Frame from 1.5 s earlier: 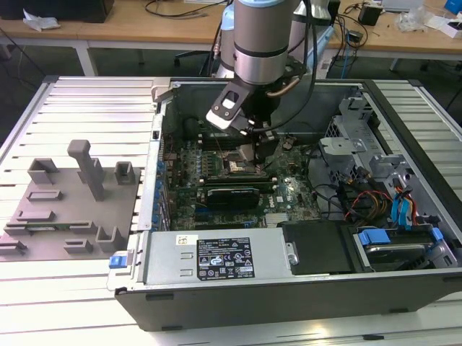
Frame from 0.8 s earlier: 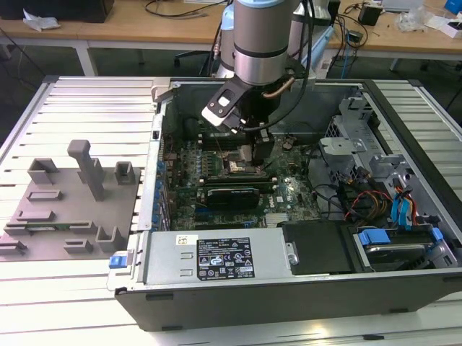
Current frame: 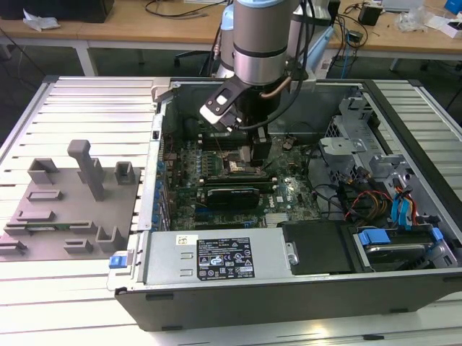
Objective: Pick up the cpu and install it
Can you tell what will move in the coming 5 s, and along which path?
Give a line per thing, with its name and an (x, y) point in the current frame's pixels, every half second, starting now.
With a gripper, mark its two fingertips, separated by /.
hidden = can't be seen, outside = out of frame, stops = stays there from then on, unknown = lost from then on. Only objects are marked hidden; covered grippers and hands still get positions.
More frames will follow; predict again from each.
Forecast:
square silver CPU: (248, 154) (247, 155) (246, 156) (244, 157) (243, 158) (242, 160) stops
gripper: (256, 165)/(252, 149) (254, 165)/(250, 150) (249, 164)/(246, 149) (248, 166)/(244, 151) (247, 167)/(244, 153) (246, 171)/(243, 156) (244, 172)/(242, 157) (244, 173)/(241, 158) (243, 173)/(241, 158) (244, 174)/(241, 157) (244, 171)/(242, 154)

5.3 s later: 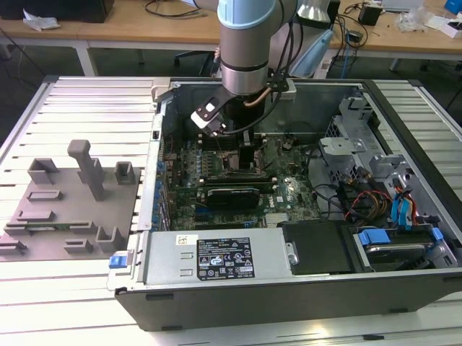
gripper: (244, 168)/(242, 151) (244, 168)/(242, 151) (244, 165)/(242, 155) (243, 160)/(243, 160) (242, 160)/(242, 160) (241, 162)/(241, 162) (241, 163)/(241, 163) (241, 164)/(241, 164) (241, 164)/(241, 164) (242, 161)/(241, 161) (242, 157)/(242, 157)

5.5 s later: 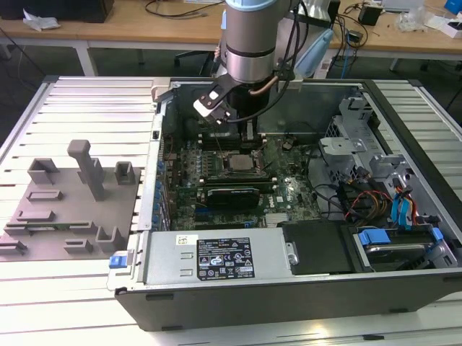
gripper: (244, 153)/(244, 153) (245, 150)/(245, 149) (246, 148)/(246, 148) (246, 148)/(246, 148) (246, 148)/(246, 148) (246, 146)/(246, 146) (247, 139)/(247, 138) (248, 133)/(248, 133) (253, 133)/(253, 133) (265, 133)/(265, 133) (277, 133)/(277, 133)

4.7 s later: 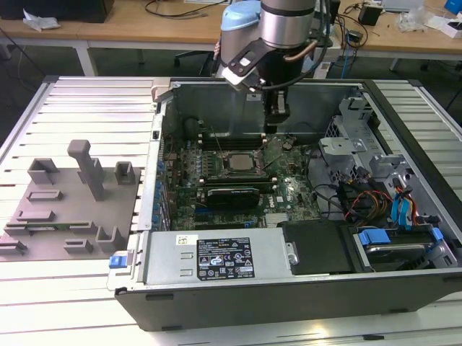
metal CPU socket retention frame: (271, 152) (271, 152) (271, 152) (271, 152) (271, 152) (271, 152) (271, 152) (269, 152) (267, 151) (265, 150) (261, 151)
gripper: (269, 133)/(269, 133) (281, 133)/(280, 133) (288, 133)/(288, 132) (290, 133)/(290, 132) (290, 135)/(290, 135) (291, 139)/(291, 139) (290, 142)/(290, 142) (289, 145)/(289, 145) (289, 148)/(289, 148) (286, 148)/(286, 148) (279, 149)/(279, 148)

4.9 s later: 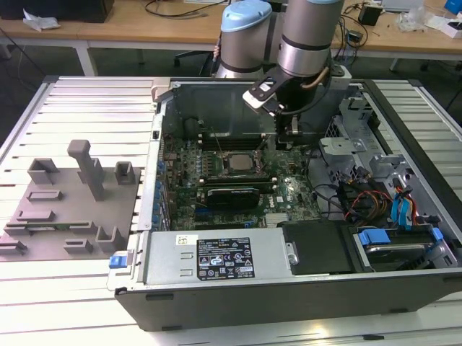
metal CPU socket retention frame: (263, 150) (256, 153) (250, 157) (244, 160) stops
gripper: (281, 149)/(281, 148) (273, 149)/(273, 148) (267, 149)/(267, 148) (261, 149)/(261, 148) (261, 149)/(261, 148) (256, 149)/(256, 148) (250, 151)/(250, 151) (246, 154)/(246, 153) (238, 156)/(238, 156) (236, 157)/(235, 157) (230, 160)/(230, 160)

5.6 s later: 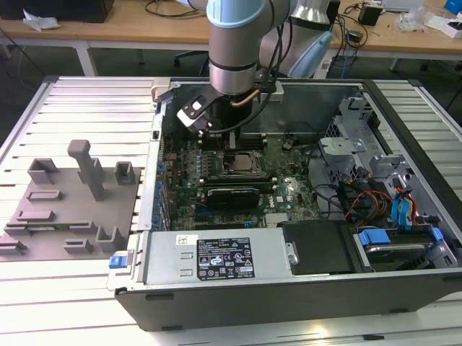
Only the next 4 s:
gripper: (229, 161)/(229, 160) (235, 160)/(235, 160) (239, 160)/(239, 160) stops

